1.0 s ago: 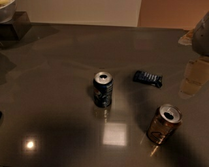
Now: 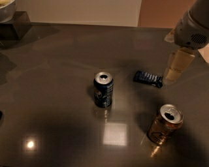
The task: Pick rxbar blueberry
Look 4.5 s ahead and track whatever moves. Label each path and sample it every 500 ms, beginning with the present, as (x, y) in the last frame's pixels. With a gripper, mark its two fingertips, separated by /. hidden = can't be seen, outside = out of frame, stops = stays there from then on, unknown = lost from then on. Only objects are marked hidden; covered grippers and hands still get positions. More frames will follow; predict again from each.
dark blue snack bar: (148, 79) (148, 79) (148, 79) (148, 79) (148, 79) (148, 80) (148, 82) (149, 80) (149, 72) (147, 65)
robot gripper: (167, 83)/(166, 39) (162, 87)/(162, 49) (159, 92)/(158, 58) (155, 95)/(154, 65) (151, 95)/(151, 68) (149, 89)/(148, 74) (149, 87)/(148, 76) (150, 83)/(148, 74) (150, 76)/(147, 66) (148, 69)/(145, 59)

